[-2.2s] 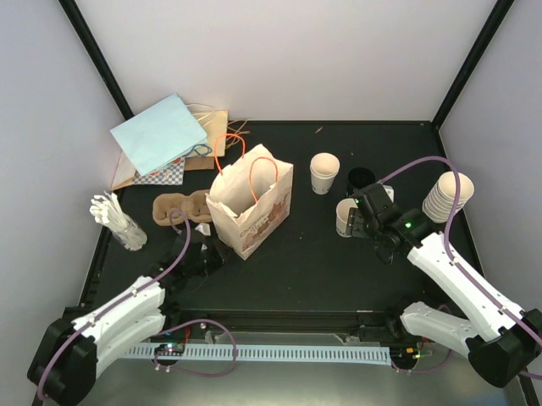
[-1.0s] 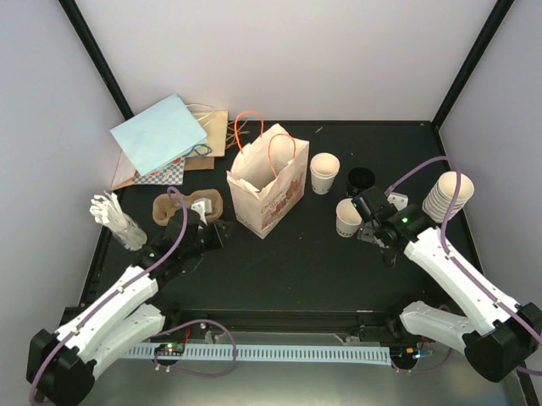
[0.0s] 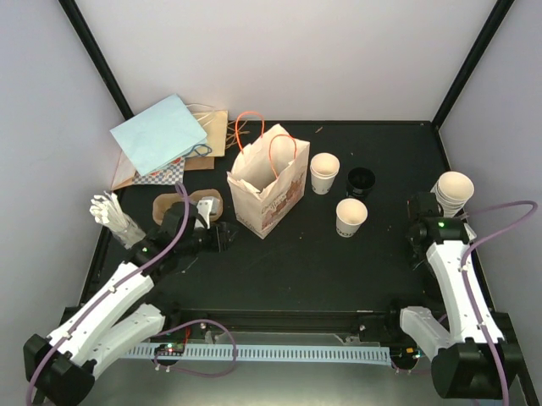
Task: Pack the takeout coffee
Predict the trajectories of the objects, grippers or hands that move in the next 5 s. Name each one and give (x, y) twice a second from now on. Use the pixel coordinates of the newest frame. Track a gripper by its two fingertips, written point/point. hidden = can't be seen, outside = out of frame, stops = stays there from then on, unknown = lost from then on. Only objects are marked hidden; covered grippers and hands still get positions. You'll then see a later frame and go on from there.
black cup: (360, 183) (360, 183) (360, 183) (360, 183) (360, 183) (360, 183) (360, 182) (358, 181) (352, 173) (343, 162) (340, 161)
black plastic lid: hidden hidden (426, 242) (426, 242) (426, 242) (426, 242) (423, 240) (414, 235) (409, 230) (404, 225) (395, 214)
robot's right gripper: (427, 241)/(446, 267) (433, 249)/(451, 280) (438, 253)/(455, 283) (435, 254)/(454, 283) (434, 259)/(451, 286) (437, 260)/(451, 285) (439, 252)/(454, 277) (411, 235)/(432, 256) (378, 213)/(400, 228) (375, 204)/(399, 213) (372, 203)/(395, 207)

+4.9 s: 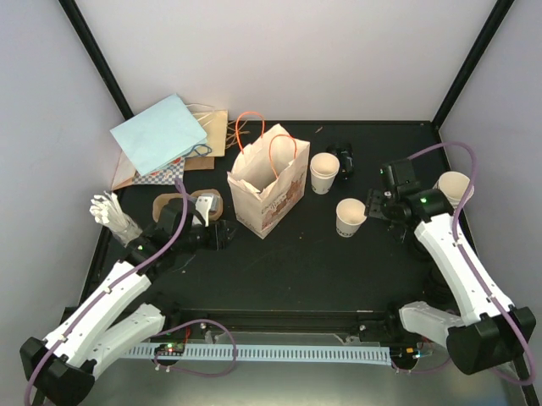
black plastic lid: (395, 215) (391, 209) (391, 208) (391, 208) (391, 208) (394, 192) (354, 174) (274, 232) (196, 304) (201, 301) (202, 300)
robot's left gripper: (224, 227)/(239, 228) (227, 229)/(241, 231) (228, 231)/(242, 233) (228, 231)/(242, 233) (228, 231)/(242, 233) (228, 231)/(242, 233) (238, 222)/(255, 230) (268, 192)/(280, 219) (243, 229)/(265, 238) (215, 260)/(241, 257) (204, 290)/(223, 289)
robot's right gripper: (371, 204)/(394, 208) (377, 194)/(396, 199) (375, 200)/(391, 204) (377, 205)/(388, 208) (380, 206)/(384, 207) (384, 183)/(387, 184) (350, 169)/(353, 170) (326, 191)/(328, 190) (303, 256)/(309, 253) (287, 259)/(295, 255) (288, 257)/(296, 253)

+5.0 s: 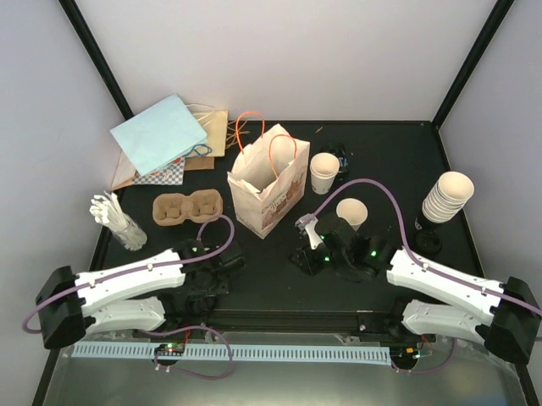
black plastic lid: (202, 300) (203, 300) (214, 293) (245, 281) (280, 262) (288, 252) (289, 251) (291, 246) (291, 246) (293, 243) (302, 234)
robot's left gripper: (204, 291)/(222, 290) (206, 301)/(220, 300) (223, 295)/(226, 294) (262, 276)/(264, 275) (293, 255)/(294, 254) (293, 246)/(294, 245) (293, 247)/(294, 247) (294, 243)/(295, 242) (295, 242)/(295, 241) (294, 242)/(295, 240) (259, 226)/(267, 217)
robot's right gripper: (289, 258)/(296, 253) (292, 258)/(300, 253) (293, 258)/(300, 253) (298, 257)/(306, 252) (304, 259)/(318, 243) (297, 267)/(311, 232) (291, 278)/(299, 238) (289, 269)/(299, 230) (288, 265)/(297, 232) (288, 263)/(296, 235) (297, 246)/(310, 224)

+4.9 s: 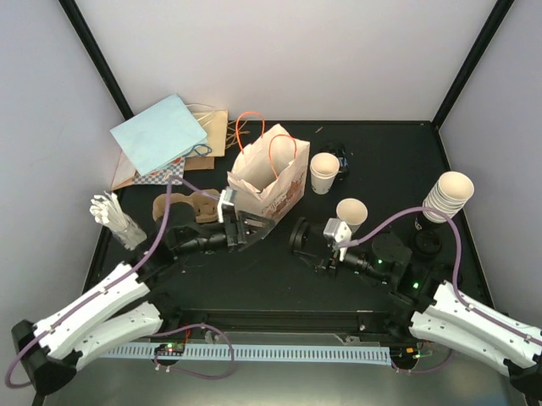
black plastic lid: (299, 236) (318, 217) (338, 213) (346, 213) (349, 212) (350, 212) stops
robot's left gripper: (266, 231)/(274, 222) (249, 225)/(263, 218) (248, 229)/(264, 224) (251, 233)/(268, 228) stops
robot's right gripper: (295, 252)/(306, 227) (310, 229)/(331, 217) (329, 221)/(352, 214) (339, 219)/(363, 213) (341, 217)/(364, 211) (342, 217)/(365, 212) (343, 216)/(366, 211) (342, 214)/(367, 209) stops

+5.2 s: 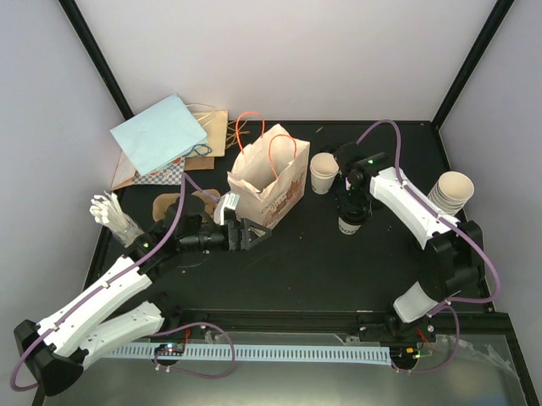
white paper cup: (352, 215) (353, 215) (353, 215) (353, 215) (353, 216) (353, 216) (353, 216) (352, 216) (342, 226) (319, 250) (304, 267)
black plastic lid: (353, 211) (354, 208) (354, 208) (354, 208) (354, 209) (354, 210) (354, 210) (353, 210) (344, 220) (321, 244) (305, 262)
robot's left gripper: (254, 235)/(270, 232) (254, 235)/(270, 232) (254, 236)/(271, 232) (254, 236)/(271, 232) (254, 237)/(271, 233) (255, 238)/(272, 234) (256, 238)/(273, 234) (256, 237)/(273, 234) (256, 237)/(273, 234) (256, 239)/(273, 236) (254, 249)/(272, 249)
robot's right gripper: (343, 211)/(367, 206) (344, 208)/(369, 204) (342, 208)/(367, 204) (342, 208)/(370, 204) (342, 210)/(368, 206) (342, 210)/(367, 208) (343, 210)/(367, 208) (344, 210)/(367, 208) (333, 217)/(355, 213) (310, 251)/(330, 240) (299, 270)/(315, 252)

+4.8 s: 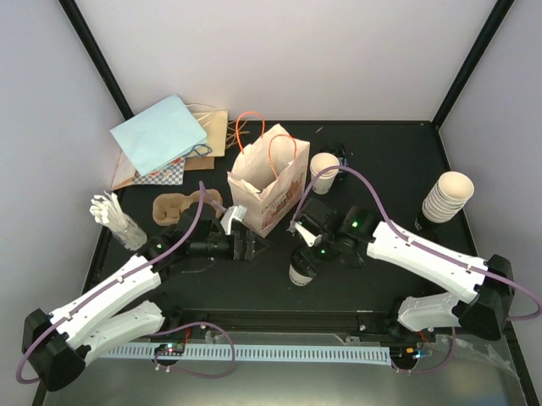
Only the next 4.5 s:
robot's left gripper: (254, 247)/(272, 246) (250, 250)/(268, 251) (247, 250)/(266, 251) (250, 255)/(269, 256) (258, 266)/(274, 268) (265, 268)/(278, 269) (270, 269)/(279, 269) (273, 270)/(281, 270) stops
robot's right gripper: (300, 267)/(317, 250) (297, 276)/(313, 256) (295, 279)/(313, 255) (293, 277)/(312, 252) (286, 262)/(311, 238) (290, 269)/(311, 252) (288, 273)/(310, 256) stops

